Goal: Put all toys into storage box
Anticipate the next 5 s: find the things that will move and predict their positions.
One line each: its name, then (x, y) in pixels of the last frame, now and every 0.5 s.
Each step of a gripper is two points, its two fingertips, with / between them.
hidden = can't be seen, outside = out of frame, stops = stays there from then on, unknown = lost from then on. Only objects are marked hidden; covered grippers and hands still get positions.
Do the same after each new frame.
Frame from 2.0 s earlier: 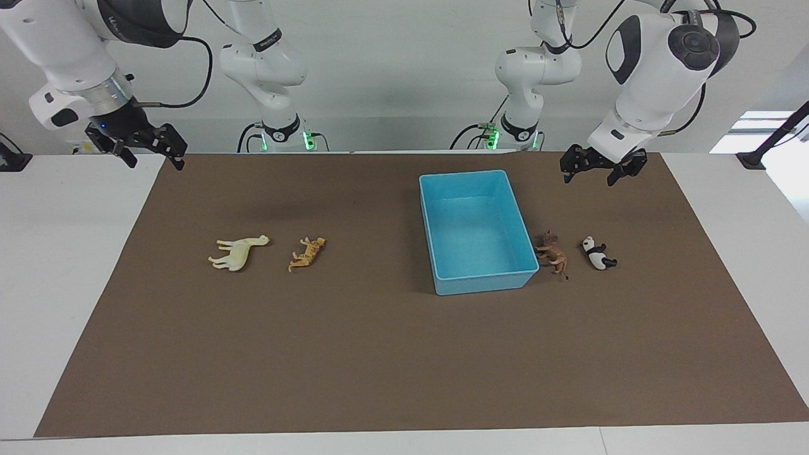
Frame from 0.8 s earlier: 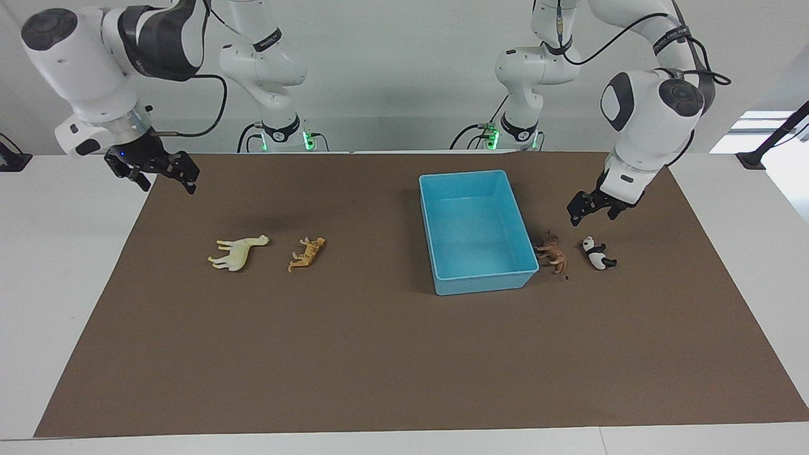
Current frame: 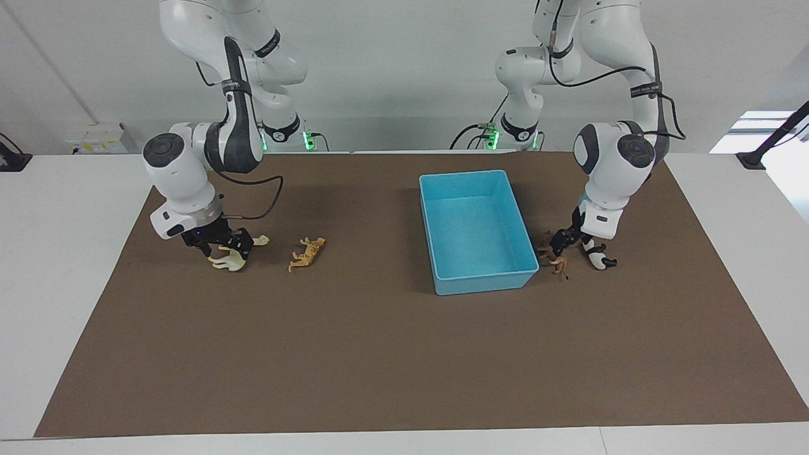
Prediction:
cream toy horse: (238, 253) (238, 253) (238, 253) (235, 254) (235, 249) (242, 221) (287, 200) (373, 190) (443, 217) (453, 239) (453, 238)
brown toy lion: (554, 254) (554, 254) (554, 254) (558, 252) (568, 241) (527, 233) (503, 238) (493, 240) stops
robot's left gripper: (559, 254)/(585, 242) (553, 256)/(578, 243) (550, 257)/(572, 246) (555, 256)/(563, 252) (573, 238)/(583, 233) (514, 237)/(523, 231) (497, 238)/(518, 224) (581, 238)/(612, 229) (598, 254)/(629, 248) (592, 265)/(624, 261) (594, 267)/(616, 264)
robot's right gripper: (209, 254)/(244, 257) (216, 257)/(249, 261) (218, 257)/(250, 262) (229, 261)/(246, 264) (225, 257)/(242, 260) (228, 228)/(248, 230) (255, 207)/(276, 209) (382, 195)/(401, 196) (449, 232)/(466, 234) (432, 230)/(462, 238) (357, 228)/(396, 240)

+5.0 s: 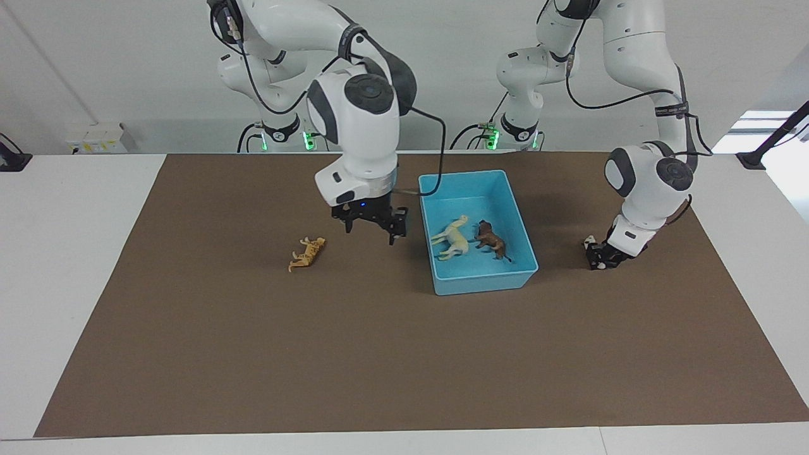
orange toy tiger: (307, 253) (307, 253) (307, 253) (309, 252) (316, 248) (323, 244) (327, 241) (410, 211) (452, 219) stops
toy panda: (598, 253) (596, 246) (521, 226) (488, 232) (482, 239) (477, 245) (474, 249) stops
robot's left gripper: (594, 267)/(615, 264) (605, 251)/(623, 246) (510, 247)/(526, 238) (492, 243)/(519, 228) (514, 222)/(545, 210) (576, 193)/(610, 190) (580, 187)/(617, 184) (573, 187)/(613, 186) (579, 183)/(619, 182) (578, 184)/(618, 183) (582, 177)/(624, 175)
robot's right gripper: (351, 230)/(391, 242) (284, 262)/(318, 275) (293, 263)/(323, 273) (295, 259)/(325, 269) (305, 241)/(334, 253) (319, 242)/(336, 249) (319, 239)/(337, 247) (402, 210)/(423, 215) (449, 209)/(473, 213) (421, 206)/(457, 216) (269, 262)/(312, 268)

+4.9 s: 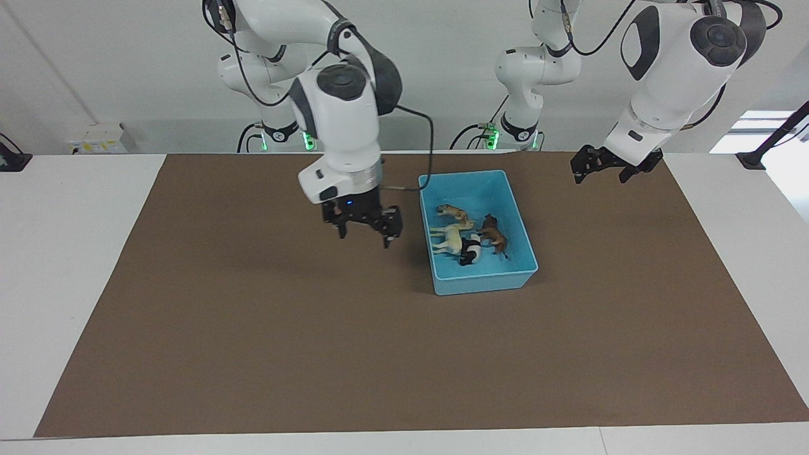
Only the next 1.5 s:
robot's right gripper: (306, 251)/(347, 258) (182, 258)/(227, 262) (134, 168)/(181, 170) (140, 175)/(184, 178)

